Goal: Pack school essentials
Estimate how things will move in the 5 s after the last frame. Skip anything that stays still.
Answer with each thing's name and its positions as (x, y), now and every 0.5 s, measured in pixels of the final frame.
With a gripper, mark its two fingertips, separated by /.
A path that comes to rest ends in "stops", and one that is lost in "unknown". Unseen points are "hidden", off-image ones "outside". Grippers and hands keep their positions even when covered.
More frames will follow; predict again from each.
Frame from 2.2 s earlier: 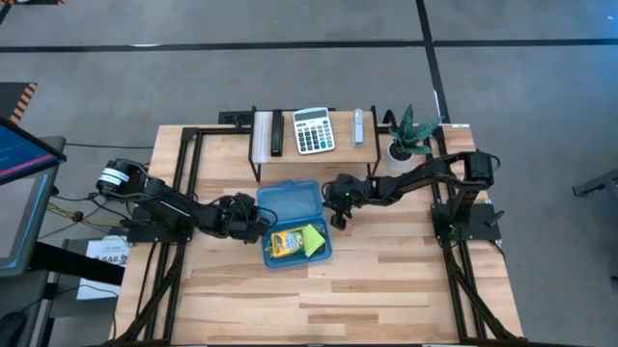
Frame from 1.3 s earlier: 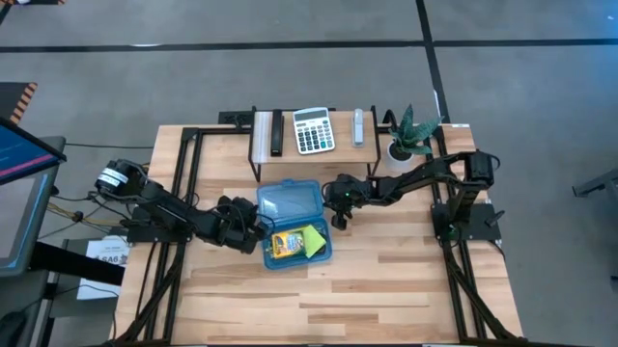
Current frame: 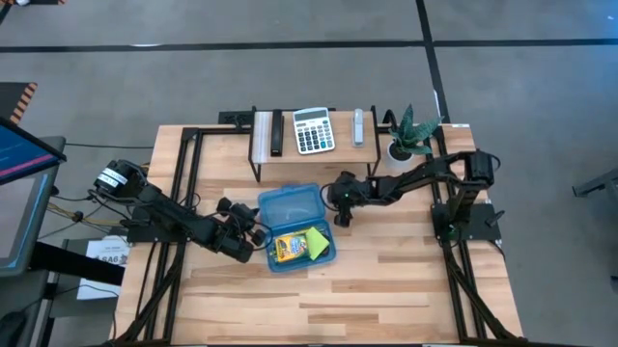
blue plastic pencil box: (296, 227) (297, 227) (300, 228) (300, 228) (301, 229) (302, 230) (304, 231) (306, 235) (308, 239) (310, 247) (313, 258)
robot's left gripper: (259, 209)/(259, 209) (253, 209)/(253, 209) (257, 209)/(257, 209) (259, 209)/(259, 209) (259, 208)/(259, 208) (267, 211)/(267, 211) (267, 210)/(267, 210) (271, 209)/(271, 209) stops
robot's right gripper: (328, 202)/(328, 201) (329, 188)/(329, 188) (326, 193)/(326, 192) (323, 192)/(323, 192) (324, 192)/(324, 192) (326, 189)/(326, 189) (325, 190)/(325, 190) (322, 193)/(322, 193) (323, 192)/(323, 192) (324, 196)/(324, 195) (320, 207)/(320, 206)

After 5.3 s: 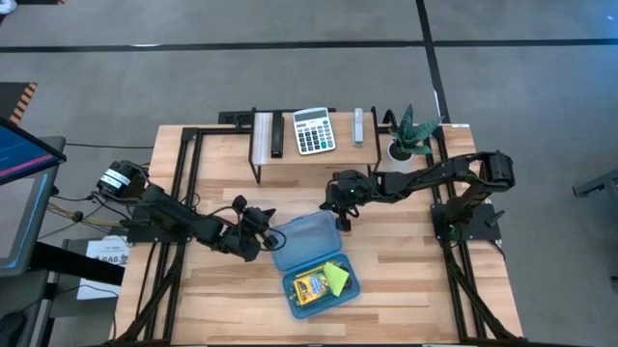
blue plastic pencil box: (314, 264) (313, 276) (312, 287) (312, 293) (312, 293) (312, 293) (313, 289) (313, 291) stops
robot's left gripper: (275, 210)/(275, 210) (276, 214)/(276, 214) (276, 224)/(276, 224) (283, 236)/(283, 236) (270, 257)/(270, 257) (269, 271)/(269, 271) (277, 257)/(277, 257) (282, 241)/(282, 241) (285, 242)/(285, 242) (287, 231)/(289, 237) (291, 239)/(294, 250)
robot's right gripper: (320, 209)/(320, 209) (320, 216)/(320, 216) (326, 238)/(325, 237) (336, 261)/(335, 260) (350, 245)/(350, 245) (351, 249)/(351, 248) (342, 246)/(342, 246) (335, 241)/(335, 240) stops

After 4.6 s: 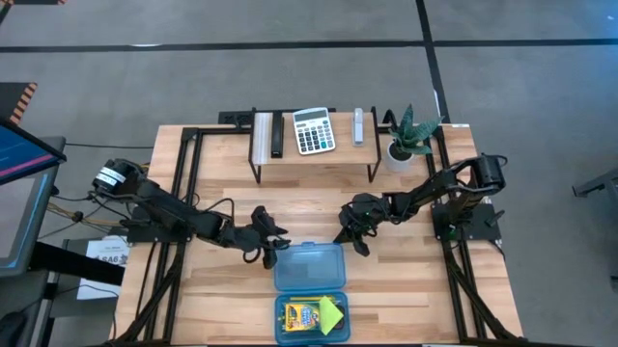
blue plastic pencil box: (311, 294) (311, 294) (309, 290) (307, 287) (320, 264) (326, 248) (328, 244) (329, 246) (330, 249) (330, 251) (329, 254)
robot's left gripper: (288, 232)/(290, 239) (291, 237)/(294, 248) (293, 240)/(295, 250) (295, 239)/(295, 239) (298, 221)/(298, 221) (299, 206)/(299, 206) (305, 201)/(305, 201) (307, 210)/(307, 210) (305, 215)/(305, 215) (310, 219)/(310, 219) (310, 220)/(310, 220)
robot's right gripper: (334, 244)/(334, 244) (334, 244)/(334, 244) (334, 245)/(334, 244) (334, 243)/(334, 242) (344, 220)/(344, 220) (353, 214)/(353, 213) (353, 216)/(353, 215) (361, 222)/(361, 222) (360, 210)/(360, 210) (342, 195)/(342, 195) (331, 210)/(331, 210)

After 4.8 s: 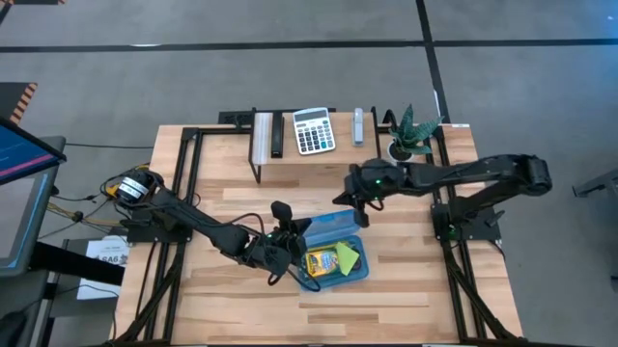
blue plastic pencil box: (330, 251) (327, 260) (326, 267) (325, 273) (324, 274) stops
robot's left gripper: (310, 220)/(310, 220) (310, 222)/(310, 222) (310, 219)/(311, 227) (311, 227)/(314, 238) (310, 224)/(313, 240) (310, 238)/(312, 259) (308, 265)/(307, 285) (310, 272)/(308, 293) (307, 277)/(304, 297) (313, 277)/(312, 296) (309, 270)/(310, 289)
robot's right gripper: (333, 203)/(333, 203) (332, 220)/(332, 220) (334, 232)/(334, 231) (336, 246)/(336, 245) (335, 239)/(335, 238) (328, 252)/(328, 252) (328, 253)/(328, 252) (329, 256)/(329, 256) (331, 269)/(331, 268) (333, 275)/(333, 275) (335, 274)/(335, 274)

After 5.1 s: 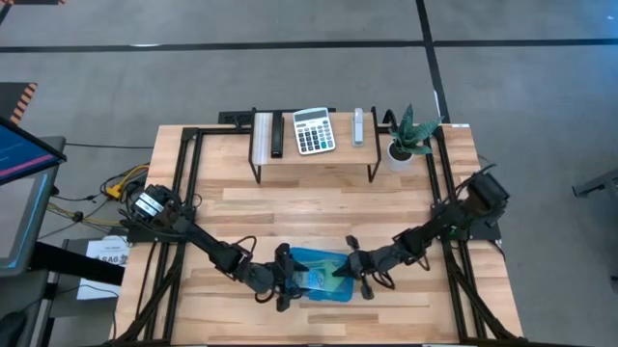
blue plastic pencil box: (320, 275) (320, 267) (320, 261) (320, 254) stops
robot's left gripper: (308, 270)/(310, 289) (306, 259)/(309, 271) (310, 248)/(312, 257) (316, 241)/(319, 251) (325, 203)/(325, 203) (284, 180)/(284, 180) (248, 168)/(248, 168) (224, 169)/(224, 169) (231, 186)/(231, 186) (241, 200)/(241, 200) (241, 207)/(241, 207)
robot's right gripper: (333, 276)/(333, 276) (330, 269)/(330, 269) (333, 252)/(332, 252) (336, 246)/(336, 246) (356, 215)/(356, 215) (387, 184)/(387, 183) (413, 164)/(413, 163) (406, 172)/(406, 171) (396, 177)/(396, 176) (390, 182)/(390, 182) (386, 184)/(386, 183)

